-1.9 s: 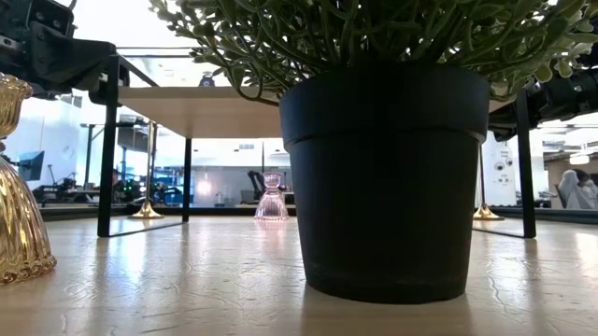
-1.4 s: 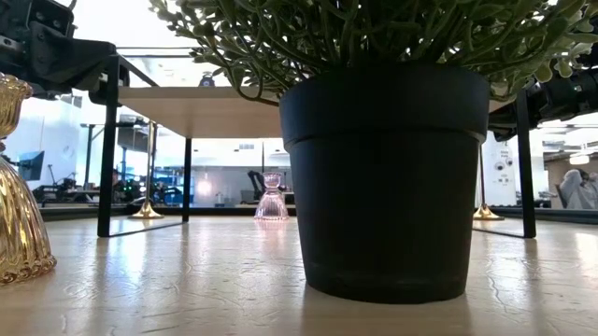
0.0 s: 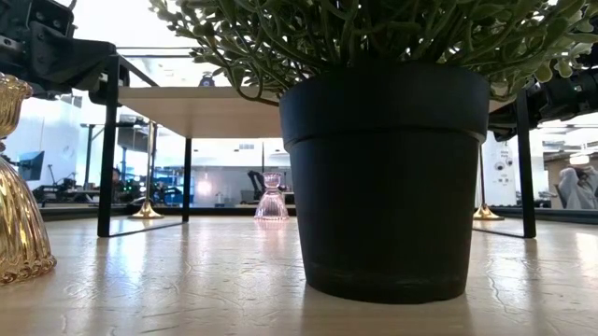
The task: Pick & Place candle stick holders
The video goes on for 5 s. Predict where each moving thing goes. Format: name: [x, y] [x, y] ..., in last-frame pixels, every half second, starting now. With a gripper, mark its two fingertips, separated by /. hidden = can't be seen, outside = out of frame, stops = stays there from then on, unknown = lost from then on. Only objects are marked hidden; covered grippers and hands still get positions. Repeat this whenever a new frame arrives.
robot's right gripper: [432, 122]/[431, 122] [432, 122]/[431, 122] [432, 122]/[432, 122] [431, 122]/[431, 122] [432, 122]/[432, 122] [429, 116]/[429, 116] [435, 32]/[435, 32] [390, 47]/[393, 48] [366, 105]/[370, 107] [353, 143]/[355, 144] [346, 144]/[349, 145]

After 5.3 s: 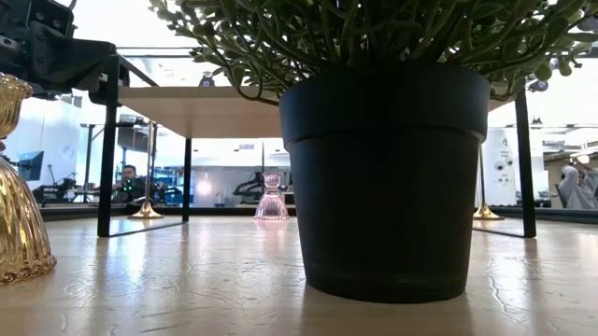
robot's right gripper: [353, 152]/[356, 153] [357, 172]/[359, 173] [356, 181]/[356, 182] [357, 159]/[357, 159] [360, 97]/[360, 97] [360, 39]/[360, 39] [357, 49]/[357, 50] [350, 68]/[349, 69] [346, 85]/[346, 86] [347, 83]/[346, 87] [345, 79]/[344, 88]

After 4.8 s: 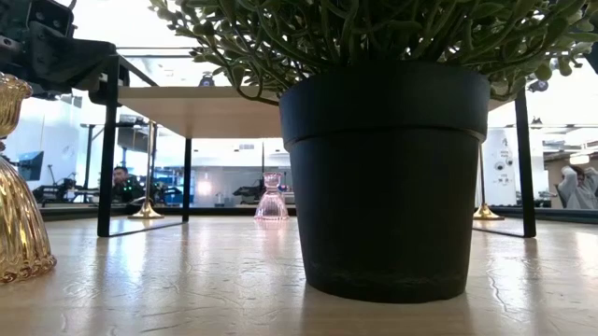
robot's right gripper: [345, 80]/[345, 87] [346, 72]/[345, 83] [366, 27]/[366, 39] [425, 51]/[429, 55] [458, 111]/[464, 112] [465, 126]/[477, 125] [457, 133]/[474, 131] [456, 137]/[473, 134] [452, 141]/[469, 138] stops

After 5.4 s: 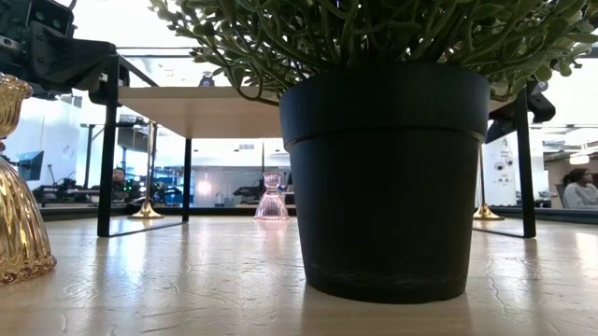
gold metal candlestick holder: [484, 172] [487, 172] [485, 171] [482, 142] hidden hidden hidden hidden hidden hidden hidden
robot's right gripper: [451, 139]/[464, 136] [458, 139]/[459, 139] [455, 138]/[455, 138] [448, 110]/[448, 110] [432, 34]/[432, 34] [407, 1]/[407, 1] [384, 6]/[384, 6] [379, 18]/[379, 18] [379, 36]/[379, 36] [388, 41]/[388, 41] [385, 42]/[385, 42]

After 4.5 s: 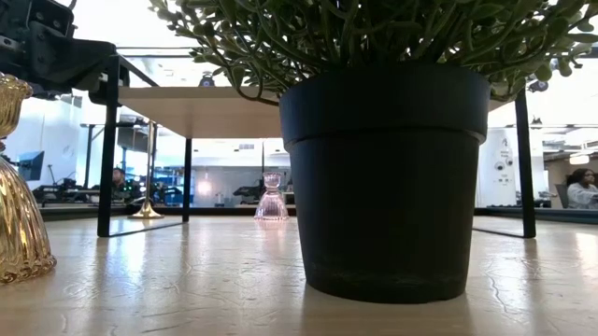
robot's left gripper: [110, 54]/[109, 53] [110, 54]/[109, 53] [110, 54]/[109, 53] [110, 54]/[109, 53] [110, 54]/[109, 53] [110, 54]/[109, 53] [110, 54]/[109, 53] [109, 49]/[108, 48] [114, 26]/[112, 25] [148, 55]/[148, 54] [146, 88]/[152, 86]
robot's right gripper: [388, 41]/[388, 41] [385, 42]/[385, 42] [382, 35]/[382, 38] [388, 31]/[388, 43] [427, 23]/[425, 37] [471, 30]/[466, 45] [474, 45]/[474, 46] [471, 50]/[471, 50] stops

